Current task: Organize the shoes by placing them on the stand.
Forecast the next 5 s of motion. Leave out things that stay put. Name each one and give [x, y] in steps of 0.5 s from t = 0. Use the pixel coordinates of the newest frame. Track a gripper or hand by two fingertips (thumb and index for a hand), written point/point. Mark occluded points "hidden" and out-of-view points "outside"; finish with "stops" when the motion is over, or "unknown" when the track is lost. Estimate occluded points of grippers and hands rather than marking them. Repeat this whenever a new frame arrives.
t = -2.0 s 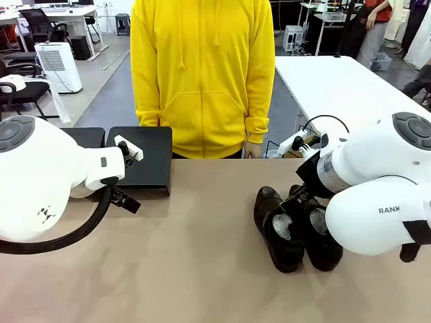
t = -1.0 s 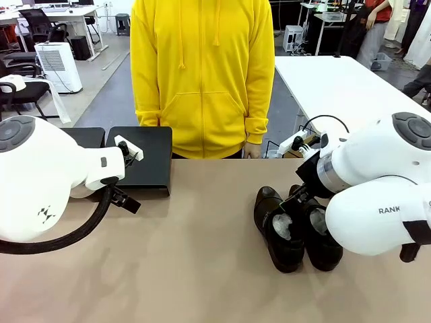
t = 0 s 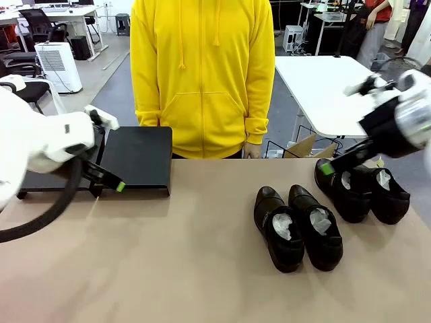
black leather shoe: [343, 190] [343, 190] [343, 190] [343, 190] [337, 182] [295, 134] [238, 98] [230, 93] [221, 89] [218, 88] [219, 83]
brown wooden shoe brush: hidden hidden hidden hidden hidden hidden hidden hidden [193, 71] [208, 70] [211, 69]
hand on the left: outside outside outside outside outside outside outside outside [197, 62]/[196, 65] [210, 61]/[217, 59] [213, 60]/[222, 56]
hand on the right: [246, 158]/[253, 164] [246, 158]/[254, 164] [272, 151]/[281, 154] [319, 170]/[344, 168] [323, 170]/[355, 169] [284, 122]/[294, 131] [230, 88]/[234, 108] [230, 81]/[227, 106] [238, 75]/[221, 105] [236, 78]/[220, 103] [238, 77]/[221, 100]
robot's left gripper: [124, 189]/[99, 175] [78, 174]/[56, 165] [68, 171]/[46, 164] [61, 165]/[46, 162] [37, 161]/[24, 159] [40, 161]/[28, 159] stops
robot's right gripper: [344, 155]/[319, 170] [400, 164]/[383, 167] [410, 165]/[394, 165] outside/[429, 165] outside outside outside/[411, 165] [406, 172]/[366, 179] [406, 171]/[368, 177] [342, 193]/[299, 201] [319, 219]/[281, 225]

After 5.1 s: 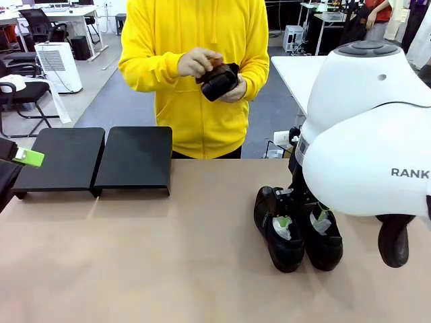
black leather shoe: [278, 229] [278, 229] [278, 229] [278, 229] [278, 229] [278, 229] [276, 228] [271, 224] [255, 209] [248, 220] [189, 256]
black leather shoe: [220, 82] [222, 80] [221, 80] [219, 79] [218, 79] [221, 94] [223, 99] [223, 103] [221, 105] [220, 105] [220, 98]
brown wooden shoe brush: [211, 69] [214, 65] [212, 64] [209, 64] [205, 64] [204, 79] [210, 90] [211, 93] [212, 95] [213, 96] [201, 95]
hand on the left: [213, 60]/[222, 56] [216, 57]/[227, 53] [214, 55]/[224, 53] [210, 54]/[219, 54] [207, 53]/[214, 55] [207, 69]/[213, 73] [213, 81]/[221, 86] [212, 83]/[220, 89] [215, 84]/[222, 89] [218, 85]/[225, 92] [206, 84]/[208, 97]
hand on the right: [238, 77]/[221, 100] [240, 76]/[223, 98] [238, 75]/[223, 97] [234, 75]/[223, 96] [231, 74]/[224, 95] [232, 81]/[230, 102] [233, 82]/[233, 103] [232, 83]/[235, 105] [229, 83]/[234, 107] [229, 83]/[232, 107] [230, 81]/[232, 103]
robot's right gripper: [317, 218]/[281, 223] [309, 220]/[285, 221] [302, 223]/[280, 224] [305, 232]/[283, 231] [302, 234]/[280, 233] [299, 234]/[281, 234] [294, 233]/[292, 233] [291, 230]/[290, 230] [270, 216]/[268, 216] [273, 221]/[271, 220] [211, 262]/[210, 262]

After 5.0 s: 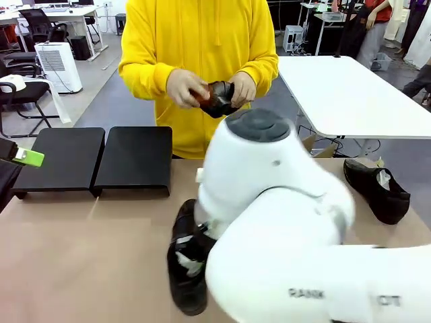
black leather shoe: [189, 256] [181, 244] stops
black leather shoe: [220, 98] [234, 84] [241, 77] [248, 82] [249, 84] [252, 83] [247, 79] [255, 84] [251, 85] [254, 83] [257, 77]
brown wooden shoe brush: [201, 95] [209, 81] [216, 74] [222, 71] [222, 70] [220, 71] [230, 62] [226, 79] [227, 74] [228, 73] [231, 71]
hand on the left: [206, 84]/[208, 97] [209, 70]/[213, 78] [213, 62]/[219, 66] [220, 60]/[230, 59] [222, 58]/[233, 57] [223, 60]/[233, 60] [232, 50]/[243, 46] [232, 68]/[242, 68] [230, 63]/[240, 61] [230, 61]/[240, 59] [229, 61]/[238, 61]
hand on the right: [230, 81]/[232, 103] [245, 79]/[233, 99] [251, 76]/[225, 91] [249, 75]/[221, 84] [249, 76]/[224, 89] [253, 76]/[231, 95] [255, 75]/[240, 103] [264, 74]/[257, 106] [257, 76]/[247, 108] [259, 76]/[243, 104] [256, 73]/[237, 88]
robot's left gripper: [40, 161]/[27, 159] [40, 161]/[27, 159] [40, 161]/[27, 159] [40, 161]/[27, 159] [40, 162]/[27, 159] [40, 161]/[27, 159] [40, 161]/[27, 159] [81, 140]/[62, 152] [97, 145]/[73, 160] [178, 184]/[144, 196] [195, 210]/[156, 216]
robot's right gripper: [211, 262]/[210, 262] [190, 256]/[188, 256] [193, 246]/[190, 246] [202, 246]/[180, 243] [216, 249]/[177, 243] [215, 248]/[178, 241] [217, 246]/[180, 240] [271, 227]/[234, 211] [281, 229]/[245, 209] [280, 229]/[244, 210] [295, 214]/[260, 188]

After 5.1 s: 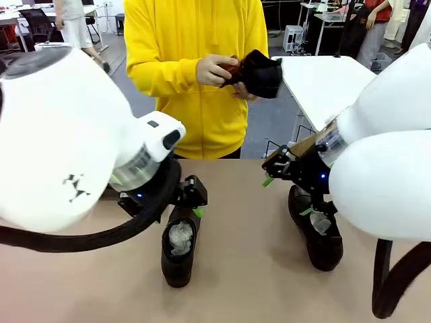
black leather shoe: [181, 241] [181, 241] [181, 241] [181, 241] [181, 241] [180, 242] [170, 235] [116, 189] [56, 145] [47, 145] [30, 129]
black leather shoe: [257, 75] [265, 71] [274, 75] [275, 79] [274, 81] [262, 86] [255, 90] [264, 91] [260, 88] [258, 83] [255, 90]
brown wooden shoe brush: [231, 71] [233, 71] [231, 71] [229, 76] [228, 81] [244, 74] [254, 72] [238, 84] [235, 80] [227, 81] [203, 94]
hand on the left: [228, 61]/[238, 62] [231, 59]/[238, 66] [229, 59]/[235, 69] [229, 64]/[235, 70] [229, 69]/[236, 72] [245, 62]/[255, 60] [255, 59]/[267, 55] [241, 73]/[251, 72] [237, 70]/[245, 72] [228, 71]/[234, 78] [203, 84]/[208, 97]
hand on the right: [256, 73]/[236, 85] [263, 69]/[251, 78] [268, 70]/[257, 85] [272, 73]/[262, 95] [275, 76]/[269, 104] [268, 79]/[262, 108] [264, 79]/[258, 111] [268, 74]/[263, 111] [261, 75]/[249, 106] [255, 76]/[238, 96] [257, 77]/[240, 103]
robot's left gripper: [199, 212]/[160, 217] [215, 229]/[176, 232] [212, 236]/[176, 237] [215, 239]/[181, 240] [212, 244]/[191, 244] [196, 244]/[194, 244] [195, 244]/[194, 244] [141, 198]/[139, 199] [65, 142]/[64, 142] [56, 144]/[55, 144] [47, 135]/[46, 135]
robot's right gripper: [300, 211]/[266, 184] [310, 211]/[277, 181] stops

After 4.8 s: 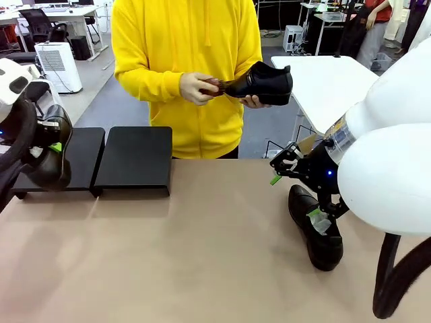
black leather shoe: [49, 147] [2, 101] [16, 115] [30, 129] [35, 133] [39, 137] [35, 139] [41, 153] stops
black leather shoe: [260, 84] [247, 98] [275, 120] [302, 142] [326, 176] [337, 192] stops
brown wooden shoe brush: [213, 87] [189, 103] [195, 106] [201, 110] [198, 112] [199, 112] [197, 113] [190, 112] [192, 112] [210, 111] [201, 112]
hand on the left: [212, 77]/[218, 89] [189, 93]/[192, 108] [196, 97]/[197, 112] [202, 100]/[203, 116] [200, 103]/[197, 118] [201, 103]/[199, 119] [199, 104]/[197, 120] [191, 103]/[192, 119] [193, 102]/[194, 119] [211, 102]/[213, 118] [203, 103]/[199, 119]
hand on the right: [257, 78]/[242, 100] [259, 75]/[236, 108] [279, 102]/[278, 119] [300, 128]/[320, 131] [317, 159]/[342, 158] [325, 170]/[350, 168] [311, 145]/[323, 143] [243, 151]/[247, 156] [249, 153]/[253, 157] [321, 141]/[333, 139] [357, 162]/[378, 159]
robot's left gripper: [58, 148]/[57, 148] [8, 109]/[6, 109] [25, 126]/[24, 125] [34, 137]/[33, 137] [37, 143]/[36, 143] [41, 144]/[40, 144] [38, 147]/[37, 147] [49, 152]/[37, 150] [56, 149]/[26, 145] [59, 150]/[23, 145] [59, 151]/[23, 146]
robot's right gripper: [308, 212]/[275, 182] [308, 212]/[275, 182] [308, 212]/[275, 182] [308, 212]/[275, 182] [310, 219]/[274, 190] [312, 241]/[268, 215] [314, 238]/[270, 211] stops

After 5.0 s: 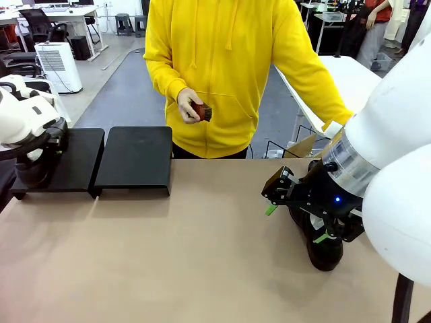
black leather shoe: hidden hidden hidden [251, 93] [222, 93] [224, 91] [227, 90] [229, 88] [232, 84] [236, 81] [237, 81]
brown wooden shoe brush: [201, 112] [197, 113] [209, 112] [207, 108] [182, 109] [197, 94] [212, 79] [220, 72] stops
hand on the left: [203, 103]/[199, 119] [199, 104]/[195, 120] [210, 104]/[210, 120] [208, 99]/[210, 115] [183, 100]/[185, 116] [199, 84]/[204, 93] [215, 69]/[223, 70] [223, 62]/[232, 60] [223, 60]/[232, 57] stops
hand on the right: [357, 162]/[378, 159] [363, 174]/[386, 171] [343, 131]/[362, 132] [247, 78]/[241, 111] [222, 77]/[218, 111] [231, 79]/[222, 109] [241, 81]/[227, 107] [246, 80]/[230, 105] [250, 79]/[230, 102] [252, 79]/[229, 99] [251, 79]/[228, 98]
robot's left gripper: [59, 151]/[23, 146] [94, 164]/[60, 163] [121, 183]/[89, 183] [96, 169]/[62, 171] [105, 171]/[72, 173] stops
robot's right gripper: [314, 237]/[270, 211] [314, 237]/[270, 211] [321, 234]/[272, 215] [329, 226]/[278, 215] [337, 226]/[288, 224] [323, 226]/[285, 230] [318, 230]/[283, 234] [315, 231]/[281, 233] [309, 235]/[283, 235] [301, 237]/[293, 237] [308, 235]/[307, 235]

